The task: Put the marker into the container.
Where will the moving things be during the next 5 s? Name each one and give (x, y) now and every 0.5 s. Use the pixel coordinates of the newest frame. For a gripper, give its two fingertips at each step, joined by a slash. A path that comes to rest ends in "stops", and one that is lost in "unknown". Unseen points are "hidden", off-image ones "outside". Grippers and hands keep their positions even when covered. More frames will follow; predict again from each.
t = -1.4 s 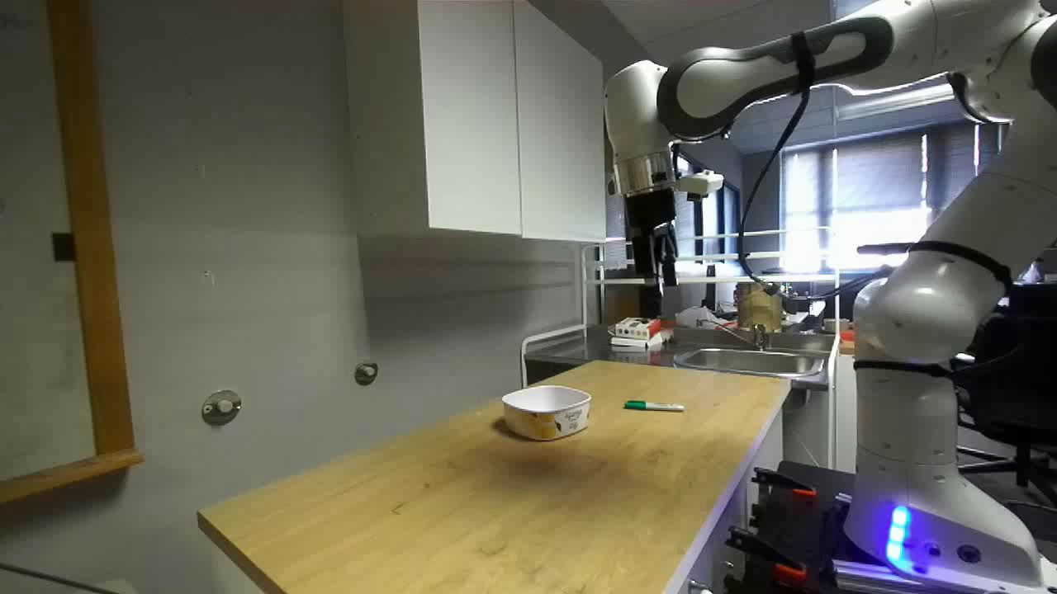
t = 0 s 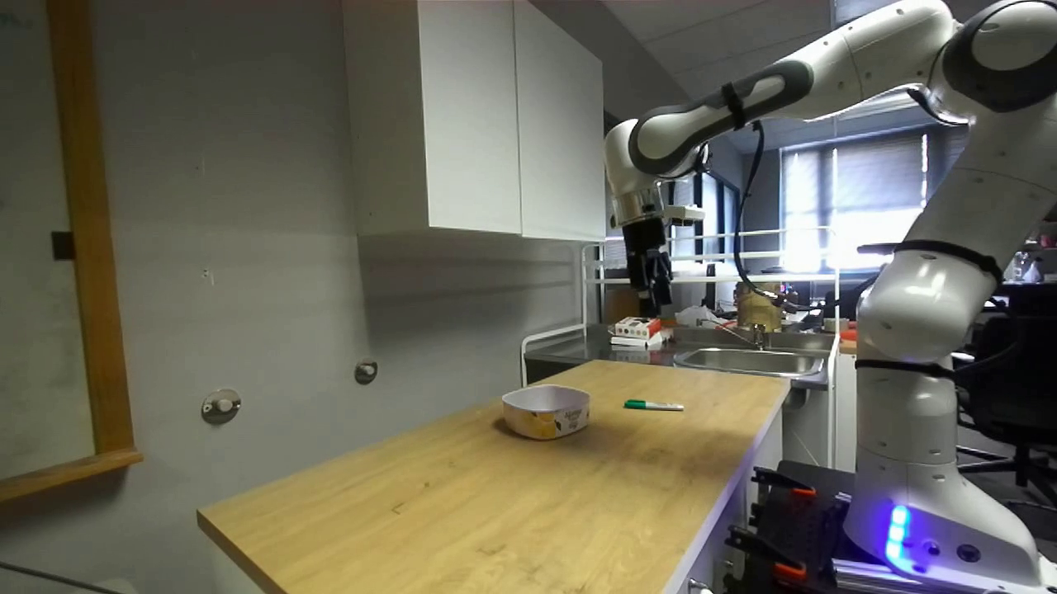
green-capped marker: (654, 406) (654, 406) (654, 406) (654, 406) (654, 406) (654, 406) (654, 406) (654, 407) (651, 406) (630, 377) (596, 341)
gripper: (666, 304)/(649, 310) (663, 322)/(644, 327) (643, 357)/(623, 364) (658, 387)/(638, 396) (675, 392)/(655, 399) (664, 395)/(646, 403) (659, 400)/(641, 408) (654, 406)/(644, 412) (651, 407)/(646, 410) (631, 382)/(625, 385) (596, 333)/(589, 335)

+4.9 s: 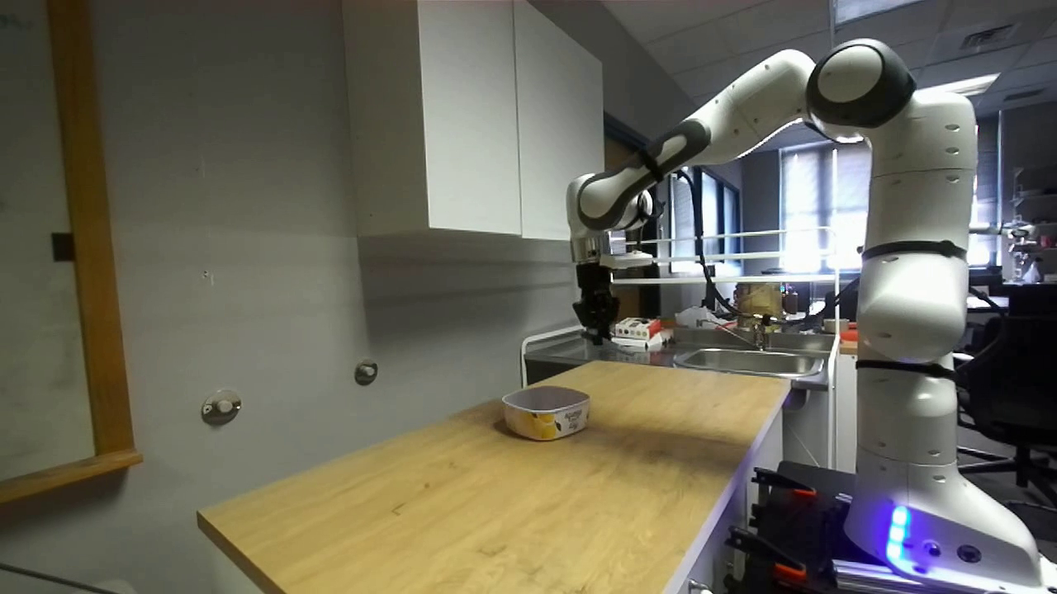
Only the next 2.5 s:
green-capped marker: (606, 343) (568, 339) (547, 368) (542, 378) hidden hidden
gripper: (606, 342)/(599, 344) (567, 336)/(559, 338) (544, 365)/(537, 368) (535, 373)/(527, 376) (543, 380)/(532, 385) (552, 357)/(526, 369)

